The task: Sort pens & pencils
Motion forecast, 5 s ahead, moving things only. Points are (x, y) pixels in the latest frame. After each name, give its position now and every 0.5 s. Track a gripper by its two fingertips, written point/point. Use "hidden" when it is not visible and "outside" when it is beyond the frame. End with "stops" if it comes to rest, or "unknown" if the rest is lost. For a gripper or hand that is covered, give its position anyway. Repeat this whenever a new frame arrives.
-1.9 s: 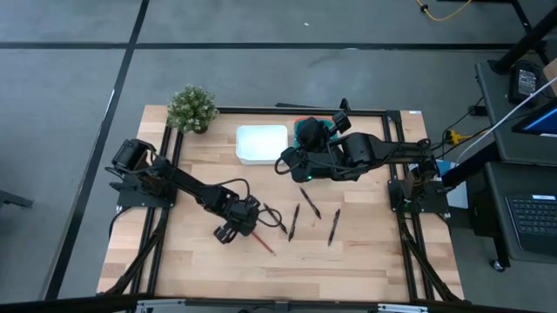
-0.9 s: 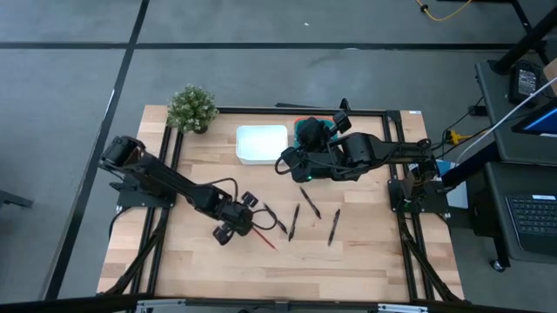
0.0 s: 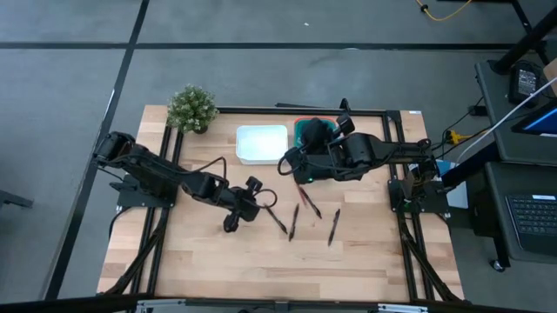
robot's left gripper: (260, 207)/(260, 207) (258, 204)/(257, 206) (245, 180)/(244, 183) (226, 151)/(226, 153) (220, 144)/(220, 146) stops
robot's right gripper: (306, 127)/(309, 125) (302, 147)/(304, 145) (306, 185)/(309, 183) (300, 205)/(302, 203) (291, 200)/(293, 198) (288, 197)/(290, 195) (287, 199)/(290, 197) (284, 200)/(292, 193) (290, 201)/(296, 194) (290, 202)/(297, 196) (295, 202)/(304, 198)

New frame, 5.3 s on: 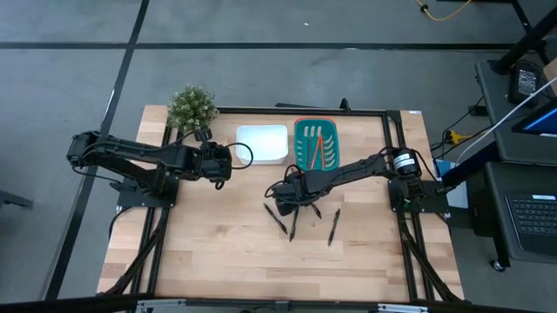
robot's right gripper: (295, 202)/(304, 198) (296, 202)/(304, 198) (295, 202)/(303, 198) (297, 201)/(304, 199) (297, 201)/(301, 199) (297, 200)/(298, 200) (295, 201)/(296, 201) (295, 199)/(295, 199) (283, 198)/(288, 195) (285, 199)/(290, 196) (289, 200)/(293, 199)

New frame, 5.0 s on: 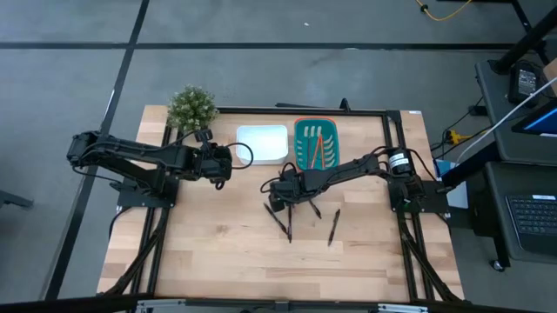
red pencil: (292, 187) hidden hidden hidden hidden hidden hidden hidden hidden (320, 149) (322, 150)
robot's right gripper: (289, 200)/(293, 199) (293, 201)/(295, 200) (299, 200)/(301, 199) (303, 197)/(305, 196) (301, 196)/(303, 195) (309, 176)/(311, 175) (313, 154)/(314, 153) (318, 149)/(319, 149) (318, 154)/(320, 153) (317, 154)/(321, 151) (312, 147)/(317, 143)

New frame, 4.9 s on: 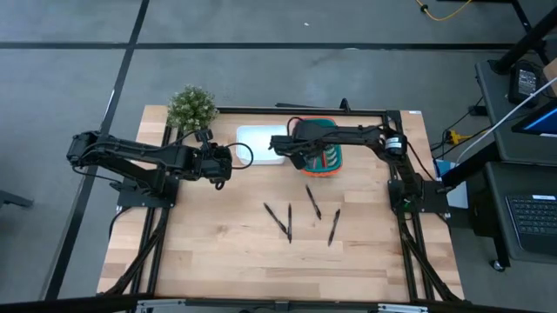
robot's right gripper: (318, 150)/(323, 146) (297, 172)/(303, 168) (316, 225)/(322, 222) (326, 231)/(333, 229) (330, 235)/(337, 235) (334, 236)/(341, 236) (336, 234)/(343, 233) (319, 231)/(325, 230) (322, 239)/(328, 236) (319, 242)/(324, 237) (318, 241)/(323, 237)

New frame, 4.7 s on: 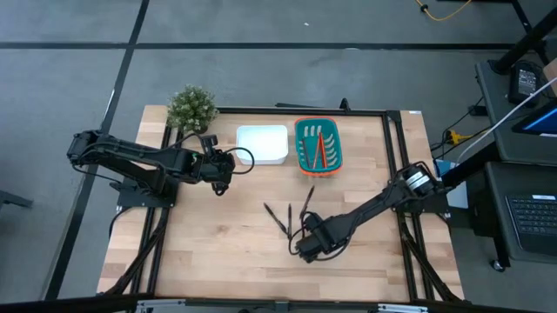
black pen: hidden hidden hidden hidden hidden hidden (265, 160) (265, 151) (265, 141) stops
robot's left gripper: (228, 155)/(228, 158) (228, 155)/(228, 158) (228, 155)/(229, 158) (228, 155)/(229, 158) (228, 155)/(229, 158) (228, 160)/(229, 162) (218, 152)/(219, 155) (214, 144)/(214, 147) stops
robot's right gripper: (319, 241)/(324, 237) (320, 236)/(325, 232) (320, 237)/(325, 233) (320, 237)/(324, 233) (319, 229)/(320, 228) (311, 223)/(312, 222) (289, 178)/(291, 177) (275, 149)/(276, 148) (267, 145)/(268, 144) (269, 139)/(270, 138) (268, 140)/(269, 139)

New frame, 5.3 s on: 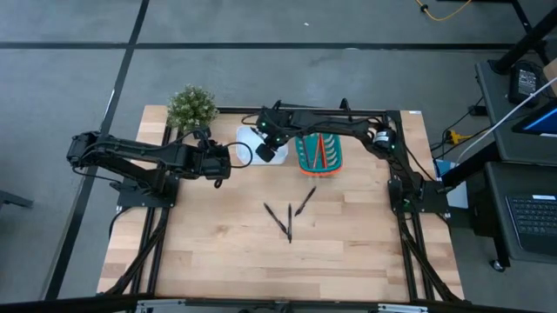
black pen: (290, 223) (290, 223) (290, 223) (290, 223) (290, 223) (290, 223) (290, 223) (290, 223) (291, 223) (293, 223) (301, 218)
robot's left gripper: (217, 142)/(218, 145) (217, 142)/(218, 145) (217, 142)/(218, 145) (217, 142)/(218, 145) (225, 153)/(225, 155) (246, 196)/(245, 198) (261, 221)/(260, 223) (270, 217)/(267, 221) (273, 216)/(269, 220) (274, 218)/(271, 221) (276, 213)/(273, 216)
robot's right gripper: (267, 143)/(268, 142) (269, 149)/(270, 148) (265, 148)/(267, 146) (264, 132)/(266, 129) (308, 103)/(311, 99) (315, 101)/(319, 97) stops

